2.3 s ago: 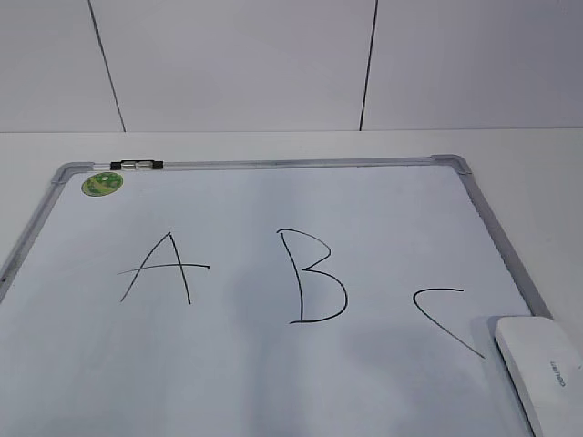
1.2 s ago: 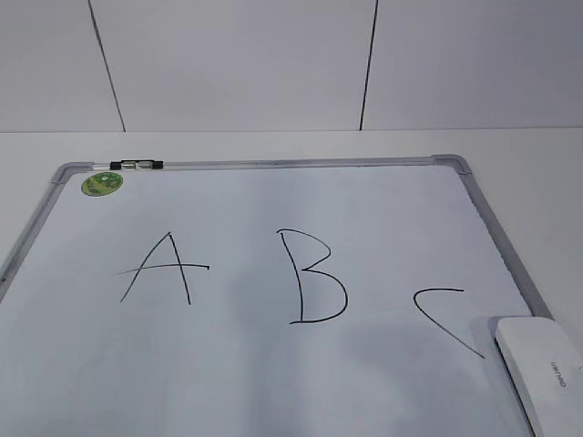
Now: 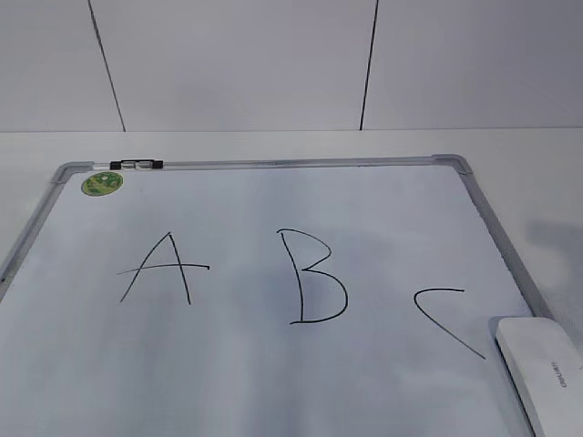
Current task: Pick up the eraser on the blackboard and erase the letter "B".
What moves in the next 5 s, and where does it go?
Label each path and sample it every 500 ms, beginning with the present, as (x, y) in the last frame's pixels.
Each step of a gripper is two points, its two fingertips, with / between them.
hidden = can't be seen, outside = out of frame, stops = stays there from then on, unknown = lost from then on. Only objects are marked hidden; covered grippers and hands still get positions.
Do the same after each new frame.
robot's left gripper: outside outside/(1, 192) (30, 213)/(51, 214) (41, 225)/(61, 227) (44, 244)/(63, 246) (45, 243)/(64, 245) (47, 243)/(66, 245) (49, 244)/(66, 246) (58, 245)/(61, 245) stops
robot's right gripper: outside outside outside outside outside outside outside outside outside outside (554, 400)/outside

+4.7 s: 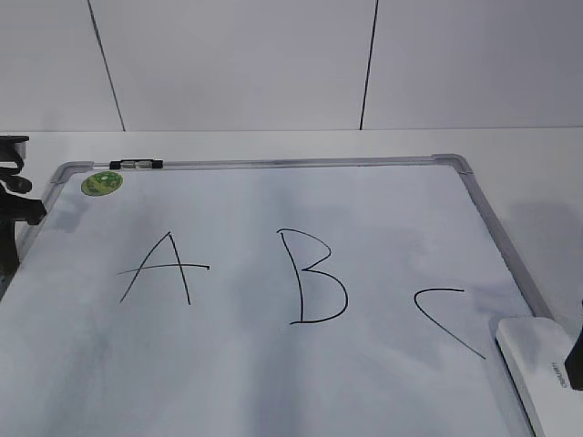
white eraser: (552, 382) (552, 382) (552, 382) (552, 382) (552, 382) (552, 382) (552, 382) (552, 382) (551, 376) (547, 336) (492, 278)
robot's right gripper: (581, 387)/outside (540, 385)/outside (528, 374)/outside (527, 386)/outside (522, 387)/outside (520, 389)/outside (518, 398)/outside (521, 394)/(581, 389) (521, 392)/(581, 388) (524, 371)/outside (456, 268)/(514, 262)

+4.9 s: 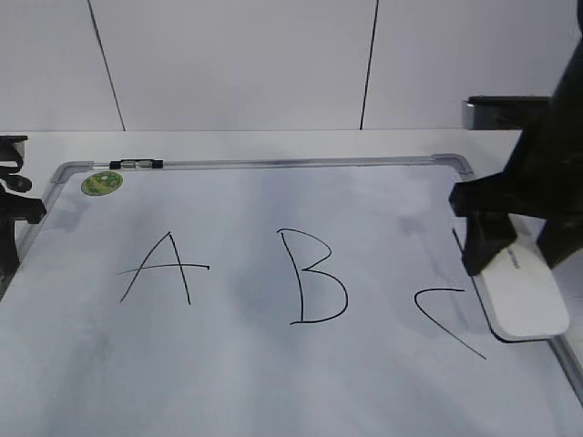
white eraser: (512, 280) (385, 267) (322, 314) (317, 318) (317, 317) (322, 304) (337, 274) (333, 256) (304, 252) (291, 240) (299, 219)
robot's right gripper: (477, 275)/(536, 272) (346, 258)/(396, 245) (283, 314)/(328, 292) (277, 327)/(319, 298) (282, 324)/(324, 296) (298, 306)/(342, 288) (328, 266)/(373, 257) (286, 249)/(328, 237) (252, 258)/(292, 241) (264, 247)/(305, 236) (286, 219)/(325, 215)

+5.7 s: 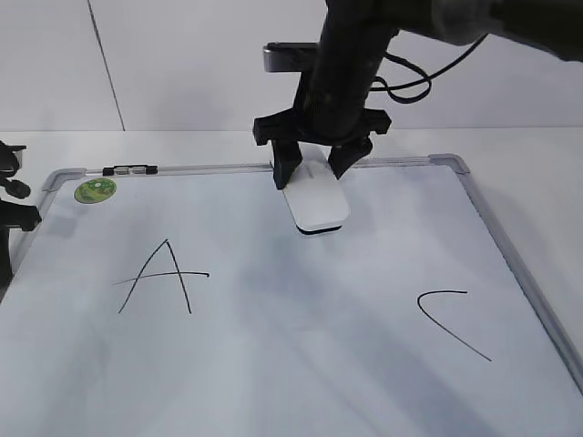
white eraser: (310, 189) (313, 234) (317, 279) (310, 323) (299, 348) (298, 352) (322, 325) (350, 298) (332, 305) (304, 311) (322, 283)
robot's right gripper: (281, 181)/(323, 176) (262, 233)/(310, 215) (266, 280)/(312, 252) (274, 318)/(318, 287) (256, 358)/(301, 327) (269, 355)/(313, 323) (285, 338)/(328, 311) (334, 297)/(377, 281) (301, 304)/(342, 278) (250, 326)/(293, 298) (257, 320)/(300, 294)

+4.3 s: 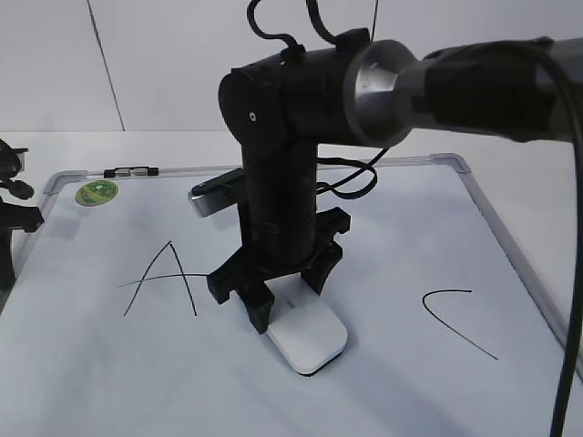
white eraser: (296, 323) (314, 295) (333, 267) (342, 252) (348, 204) (369, 181) (419, 203) (474, 196) (518, 244) (502, 239) (493, 254)
robot's left gripper: (52, 261)/(55, 261) (51, 261)/(54, 261) (51, 261)/(54, 261) (51, 261)/(55, 261) (50, 260)/(53, 260) (50, 256)/(54, 257) (54, 249)/(57, 249) (56, 244)/(60, 244) stops
robot's right gripper: (257, 326)/(300, 297) (250, 328)/(293, 299) (282, 281)/(324, 266) (315, 250)/(357, 242) (316, 192)/(359, 185) (335, 174)/(380, 165) (384, 200)/(431, 186) (441, 185)/(491, 174) (481, 241)/(535, 237) (472, 229)/(524, 228) (463, 246)/(512, 245)

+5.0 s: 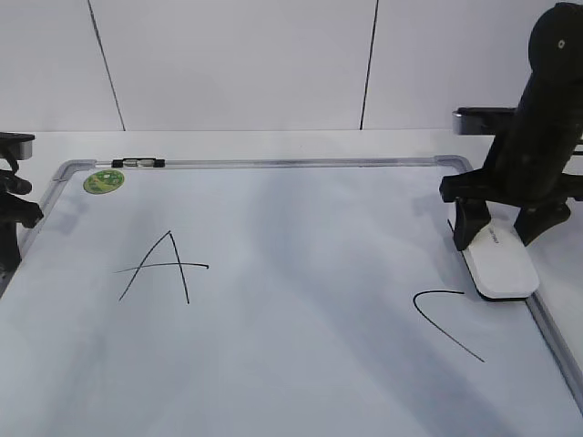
robot's left gripper: (59, 242)/(62, 243) (59, 242)/(62, 243) (59, 242)/(62, 243) (59, 242)/(62, 242) (59, 242)/(63, 242) (59, 242)/(63, 242) (59, 242)/(63, 242) (59, 242)/(63, 242) (59, 241)/(63, 242) (54, 219)/(73, 222) (48, 180)/(68, 181)
robot's right gripper: (463, 245)/(512, 244) (459, 253)/(507, 252) (460, 253)/(508, 251) (460, 255)/(513, 253) (463, 249)/(516, 246) (463, 249)/(516, 247) (461, 247)/(517, 245) (466, 241)/(524, 238) (441, 197)/(491, 201) (456, 151)/(508, 155) (491, 107)/(549, 113)

